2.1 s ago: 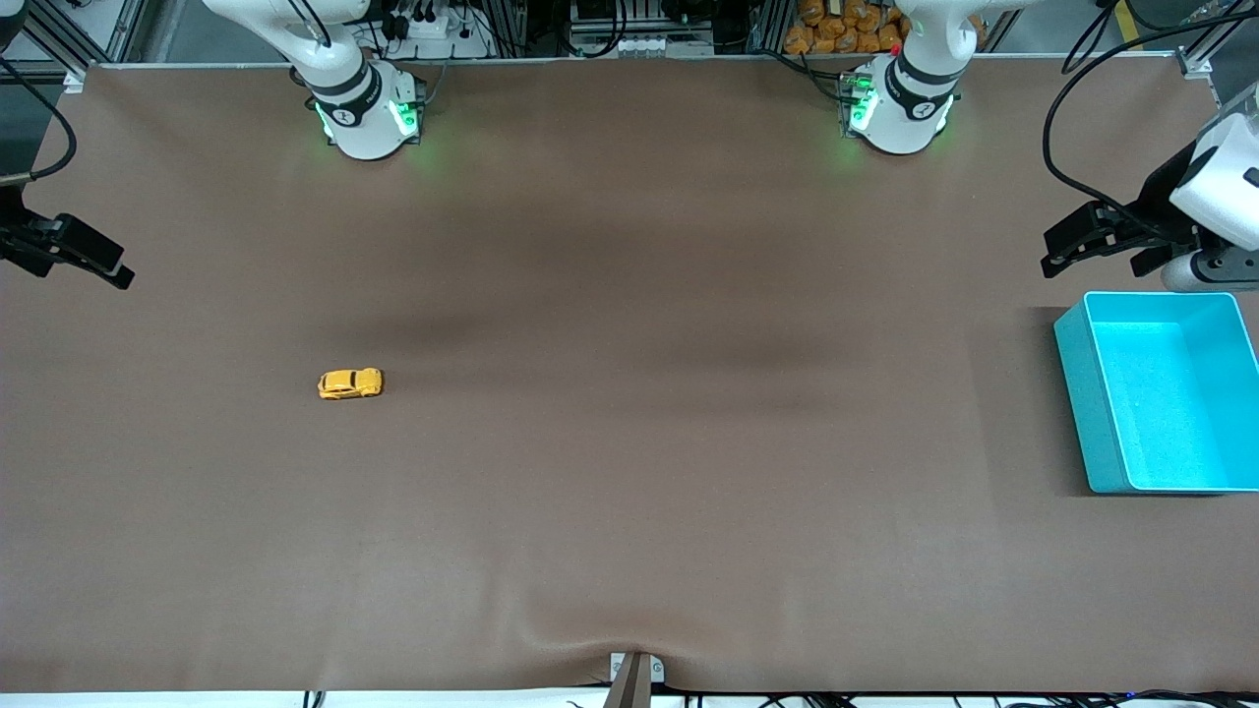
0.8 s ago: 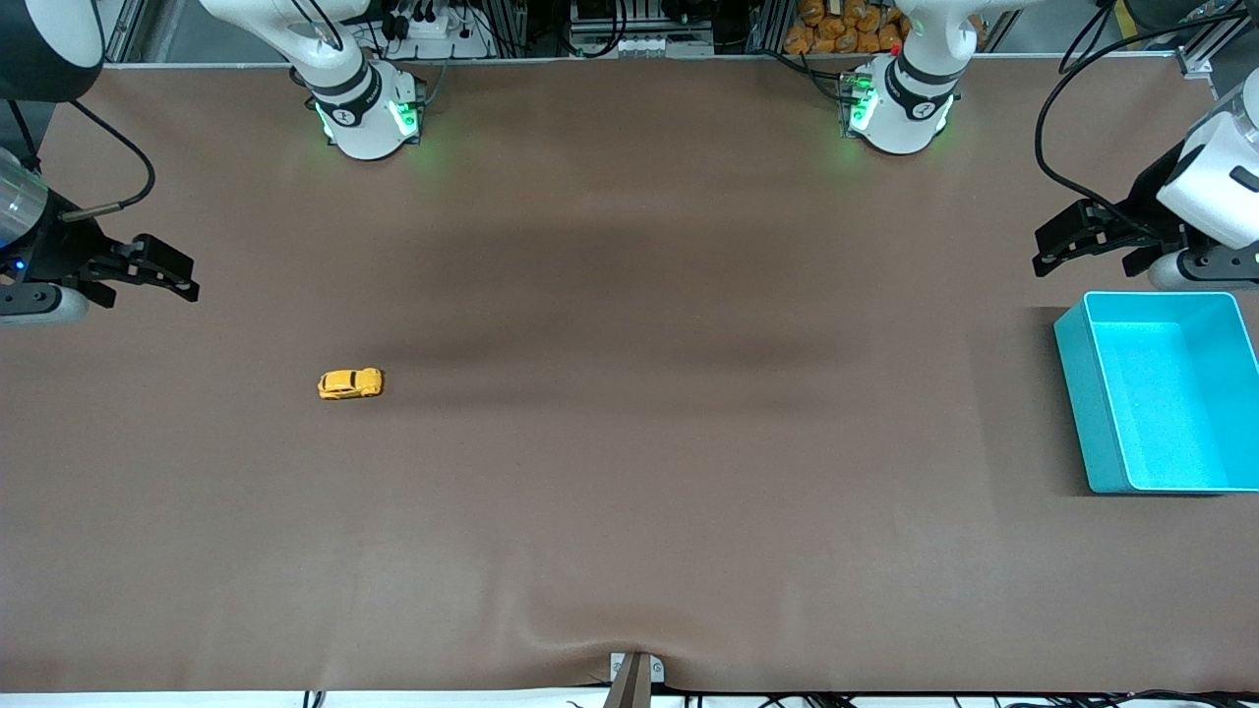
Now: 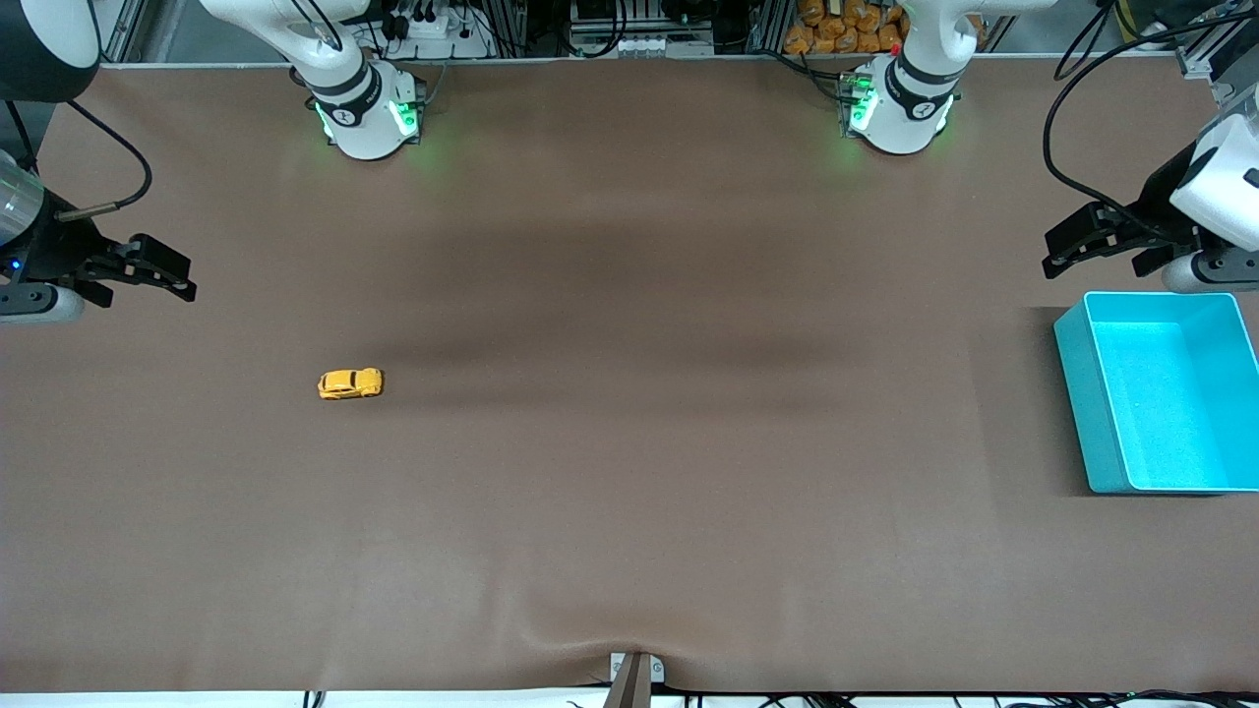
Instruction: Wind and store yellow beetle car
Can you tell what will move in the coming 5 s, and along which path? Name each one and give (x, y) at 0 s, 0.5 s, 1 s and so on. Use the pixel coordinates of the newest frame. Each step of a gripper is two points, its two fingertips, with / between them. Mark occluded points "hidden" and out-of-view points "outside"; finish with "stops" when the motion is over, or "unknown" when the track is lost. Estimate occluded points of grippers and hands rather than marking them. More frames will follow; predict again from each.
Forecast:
yellow beetle toy car: (350, 384) (350, 384) (350, 384) (350, 384) (350, 384) (350, 384) (349, 385) (333, 386) (306, 387) (264, 387) (245, 385)
robot's right gripper: (113, 299)/(190, 294) (154, 335)/(226, 321) (255, 384)/(310, 355) (299, 406)/(326, 358) (325, 401)/(333, 363) (339, 398)/(343, 366) (343, 392)/(346, 373) (334, 393)/(337, 373) (296, 394)/(299, 374) (252, 392)/(257, 373) (229, 389)/(235, 370)

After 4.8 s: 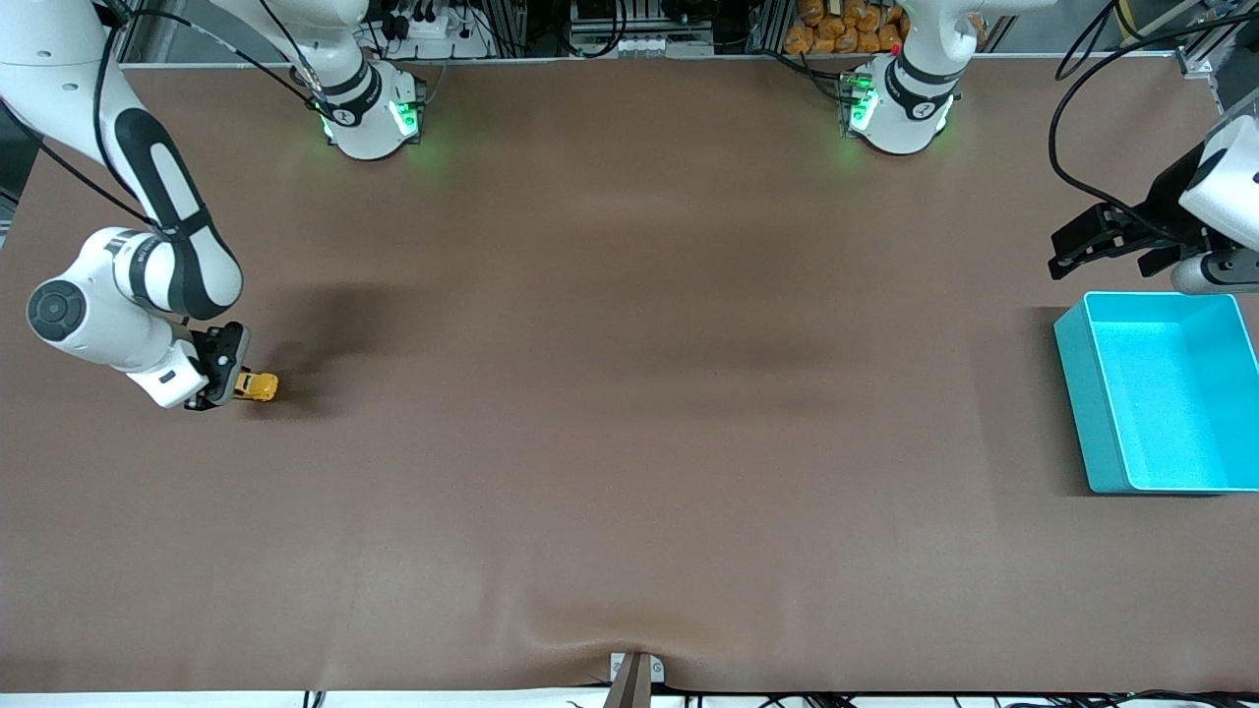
yellow beetle toy car: (246, 385) (245, 384) (318, 394) (539, 416) (769, 430) (927, 433) (1037, 435) stops
robot's left gripper: (1056, 272)/(1138, 269) (1056, 272)/(1138, 269) (1057, 272)/(1138, 269) (1057, 272)/(1138, 269) (1057, 272)/(1138, 269) (1057, 272)/(1138, 269) (1081, 298)/(1156, 289) (1071, 321)/(1143, 311) (1077, 338)/(1144, 324) (1062, 383)/(1115, 354) (1064, 415)/(1095, 368)
robot's right gripper: (235, 390)/(241, 371) (228, 389)/(235, 367) (188, 400)/(205, 350) (178, 399)/(196, 349) (165, 411)/(185, 360) (127, 429)/(151, 375) (84, 457)/(125, 400) (60, 455)/(116, 400) (76, 435)/(142, 386) (73, 421)/(146, 383) (60, 408)/(139, 388)

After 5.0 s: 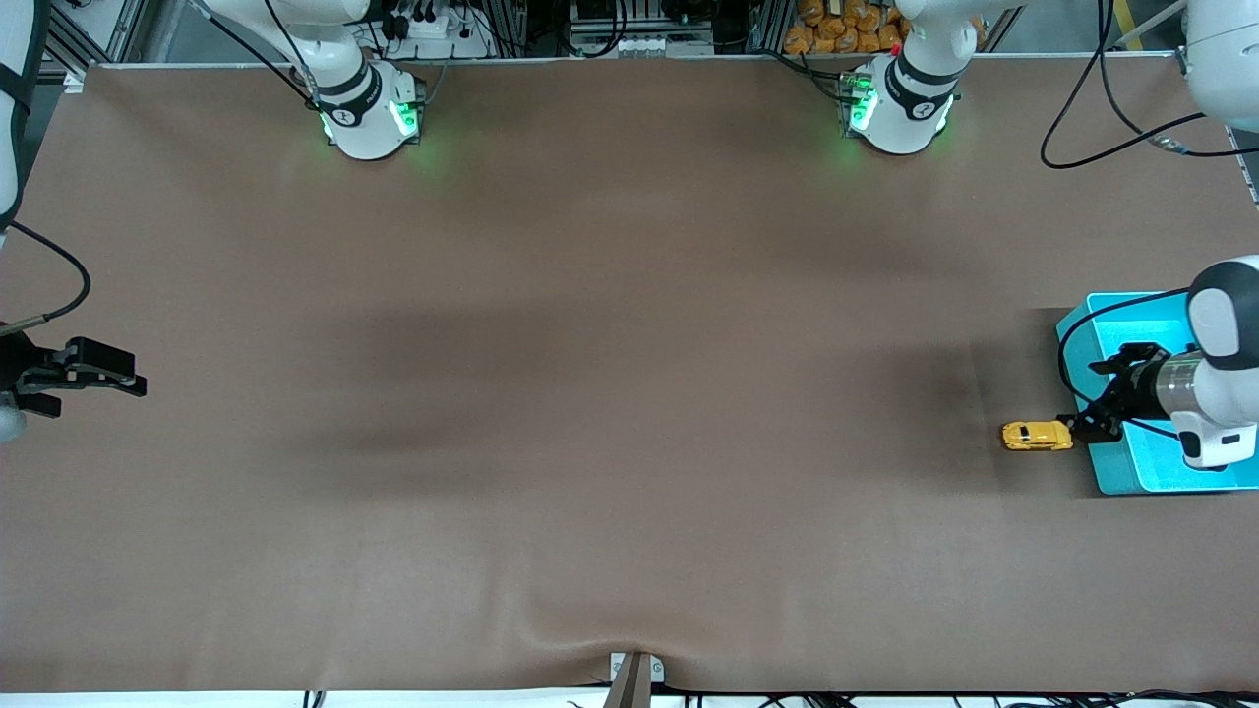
yellow beetle toy car: (1037, 435) (1037, 435) (1038, 435) (1042, 435) (1045, 435) (1044, 431) (1031, 444) (1062, 429) (1122, 417) (1125, 411) (1152, 410)
robot's left gripper: (1064, 418)/(1092, 370) (1059, 450)/(1057, 395) (1036, 445)/(1030, 394) (1054, 444)/(1048, 394) (1051, 448)/(1045, 398) (1045, 443)/(1040, 414) (1030, 458)/(1029, 433) (1052, 441)/(1057, 415) (1113, 426)/(1121, 401) (1109, 418)/(1123, 395) (1127, 405)/(1149, 387)
robot's right gripper: (61, 408)/(140, 388) (50, 393)/(130, 383) (23, 359)/(107, 354) (10, 327)/(95, 324) (9, 293)/(93, 291) (26, 268)/(107, 267) stops

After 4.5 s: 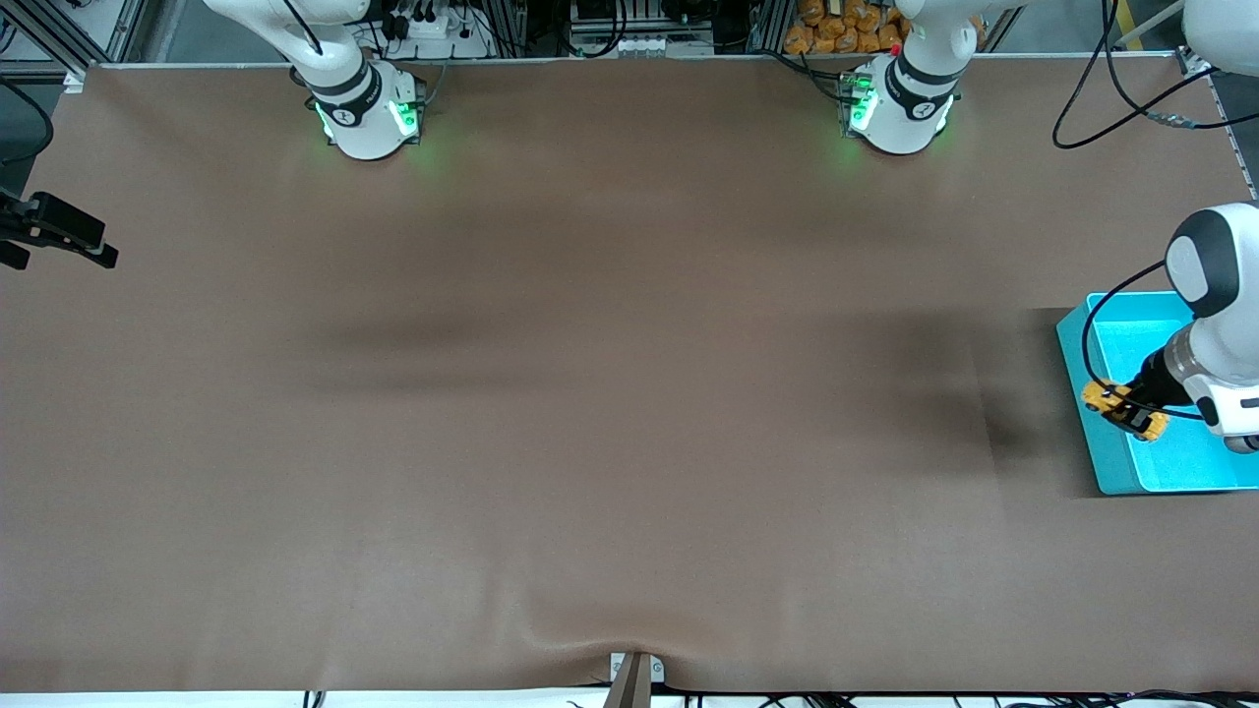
yellow beetle toy car: (1125, 411) (1153, 410) (1181, 409) (1198, 406) (1187, 402) (1162, 403) (1142, 401) stops
robot's left gripper: (1111, 417)/(1125, 394) (1129, 404)/(1151, 386) (1166, 409)/(1193, 397) (1180, 405)/(1209, 396) (1172, 400)/(1199, 395) (1147, 402)/(1172, 397) (1128, 400)/(1152, 395) (1122, 402)/(1157, 396) (1158, 396)/(1216, 387) (1147, 359)/(1215, 353) (1068, 325)/(1141, 318)
robot's right gripper: (29, 261)/(112, 260) (27, 269)/(109, 268) (28, 271)/(111, 270) (16, 267)/(101, 268) outside/(84, 257) outside/(83, 260) (6, 280)/(94, 280) (4, 272)/(90, 273) (18, 239)/(110, 234) outside/(78, 260) outside/(30, 262)

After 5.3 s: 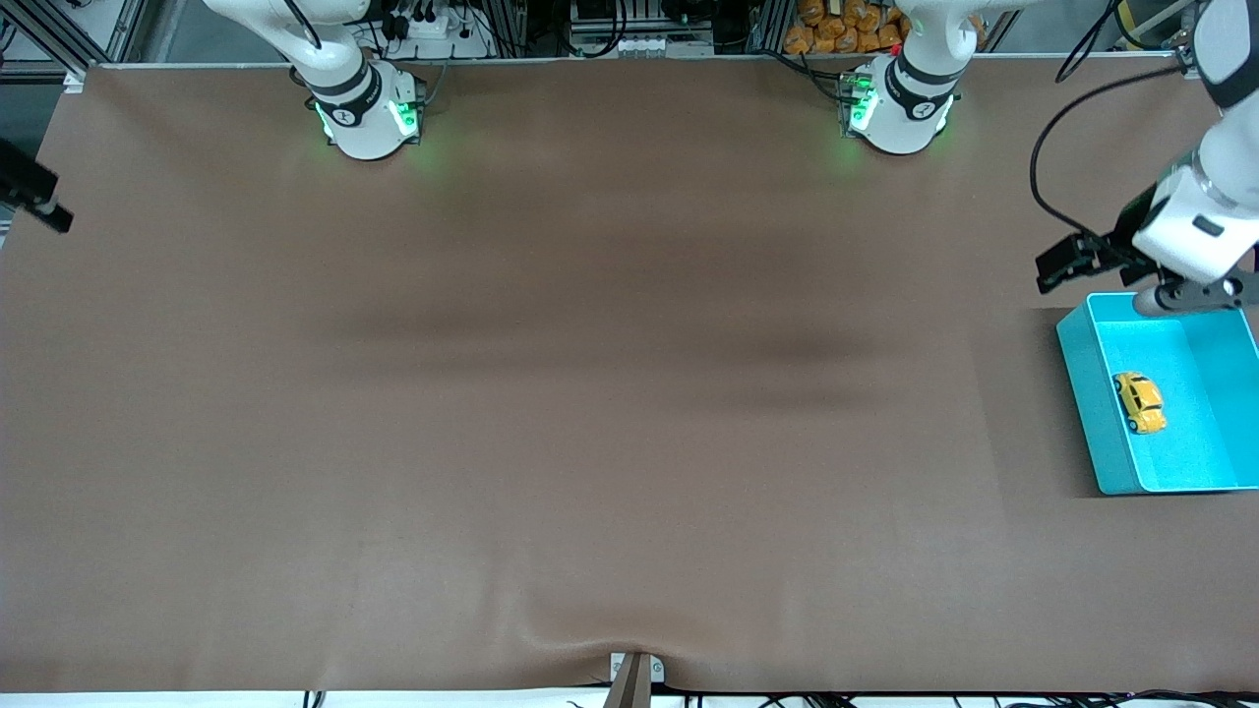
robot's left gripper: (1045, 289)/(1120, 282) (1035, 265)/(1110, 259) (1026, 252)/(1103, 248) (1047, 248)/(1126, 243) (1044, 238)/(1123, 232) (1026, 247)/(1106, 243) stops
robot's right gripper: outside/(63, 229) (43, 231)/(136, 220) (103, 222)/(194, 204) (132, 214)/(224, 191) (164, 205)/(254, 178) (196, 199)/(284, 168) (142, 268)/(224, 252) (157, 323)/(237, 310) (172, 334)/(246, 323) (185, 325)/(260, 313) (134, 312)/(209, 309)

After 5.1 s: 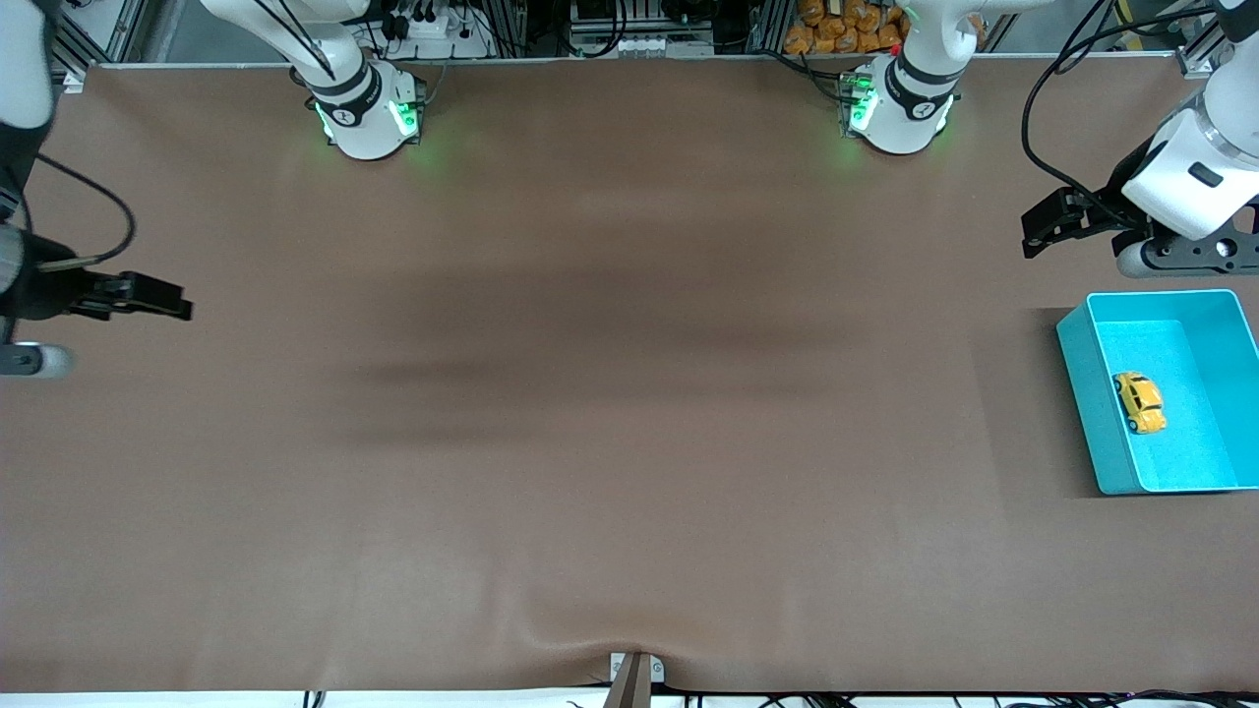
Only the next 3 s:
robot's right gripper: (116, 311)/(190, 311) (68, 285)/(139, 294) (19, 280)/(87, 295) (45, 299)/(115, 310) (97, 279)/(172, 282) (24, 237)/(107, 241) (16, 206)/(99, 211)

